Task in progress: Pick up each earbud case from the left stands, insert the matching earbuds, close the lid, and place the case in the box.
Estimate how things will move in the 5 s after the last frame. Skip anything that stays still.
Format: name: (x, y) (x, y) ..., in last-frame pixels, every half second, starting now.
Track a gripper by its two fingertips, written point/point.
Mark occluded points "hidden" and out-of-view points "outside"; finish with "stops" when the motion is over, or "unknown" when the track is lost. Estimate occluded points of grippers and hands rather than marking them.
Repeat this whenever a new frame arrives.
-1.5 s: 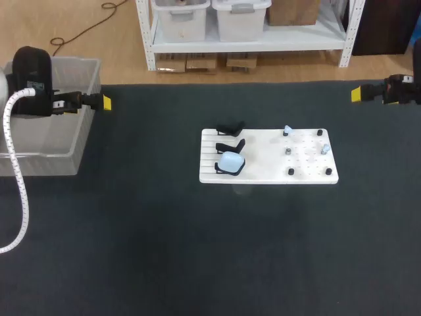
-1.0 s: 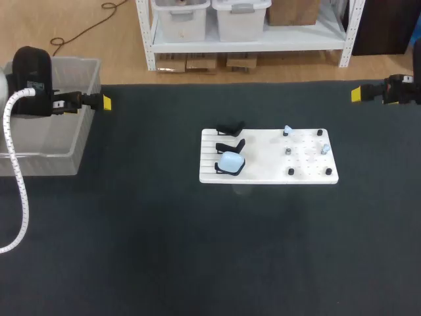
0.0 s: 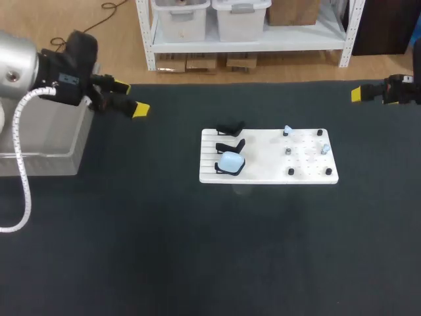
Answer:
robot's left gripper: (127, 90)/(145, 109) (158, 96)/(162, 125) (186, 114)/(185, 144) (198, 135)/(198, 165) (210, 148)/(210, 171) (214, 155)/(215, 175) (219, 157)/(220, 173) (224, 158)/(223, 172) (227, 158)/(226, 171) (228, 159)/(228, 171) (229, 161)/(228, 170)

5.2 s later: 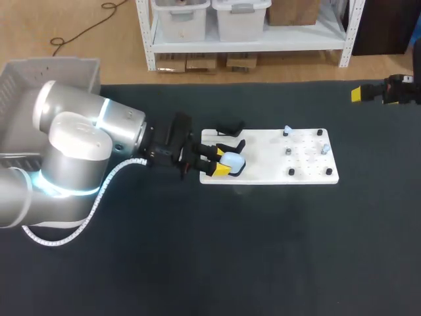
light blue earbud case: (232, 163) (229, 152) (225, 139) (222, 133) (223, 133) stops
robot's left gripper: (229, 162)/(229, 169) (229, 156)/(229, 164) (222, 137)/(221, 145) (220, 132)/(220, 140) (221, 131)/(220, 140) (225, 132)/(225, 140) stops
robot's right gripper: (354, 98)/(383, 100) (354, 98)/(383, 100) (354, 98)/(383, 100) (354, 98)/(383, 100) (354, 98)/(383, 100) (335, 107)/(364, 105) (305, 123)/(333, 114) (277, 137)/(306, 122) (261, 148)/(292, 131) (243, 151)/(276, 135) (232, 148)/(266, 134)

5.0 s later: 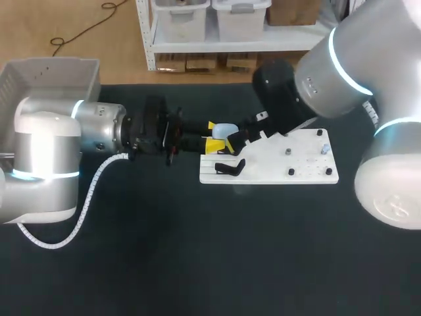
robot's right gripper: (232, 148)/(266, 134) (231, 143)/(265, 132) (230, 142)/(264, 130) (230, 132)/(264, 121) (242, 115)/(276, 103) (293, 127)/(331, 108) (318, 146)/(354, 126) (321, 149)/(342, 137) (320, 154)/(337, 143) (320, 153)/(334, 144) (322, 153)/(334, 146)

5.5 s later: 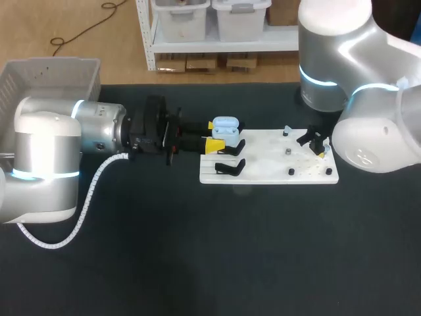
light blue earbud: (326, 149) (326, 149) (326, 147) (318, 133) (297, 120) (275, 115) (269, 121) (251, 121) (240, 120) (233, 116) (226, 116)
robot's right gripper: (322, 155)/(333, 148) (324, 154)/(332, 149) (324, 151)/(330, 148) (317, 139)/(325, 136) (283, 120)/(292, 119) (273, 118)/(282, 117) (267, 125)/(276, 125) (243, 125)/(251, 126) (239, 124)/(247, 125) (234, 119)/(241, 121) (224, 119)/(232, 121)

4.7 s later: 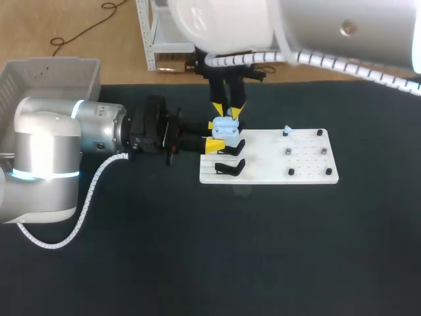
light blue earbud: (230, 114) (224, 118) (224, 123) (224, 126) (223, 128) (222, 130) stops
robot's right gripper: (228, 116)/(236, 118) (223, 120)/(230, 122) (224, 125)/(231, 127) (224, 127)/(231, 129) (226, 129)/(233, 131) (221, 127)/(237, 132) (225, 115)/(261, 122) (274, 107)/(301, 113) (293, 114)/(319, 117) (289, 121)/(309, 123) (284, 125)/(302, 127)

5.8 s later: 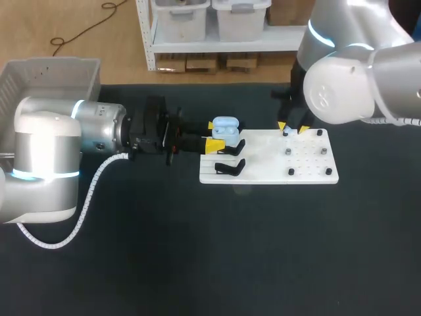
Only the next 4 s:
light blue earbud: (287, 130) (287, 130) (288, 128) (291, 122) (289, 112) (278, 104) (258, 114) (248, 111) (233, 111)
robot's right gripper: (284, 129)/(298, 132) (284, 131)/(295, 133) (285, 132)/(292, 133) (286, 129)/(293, 130) (288, 112)/(296, 114) (277, 105)/(285, 105) (250, 118)/(258, 118) (246, 116)/(255, 115) (229, 114)/(236, 112)

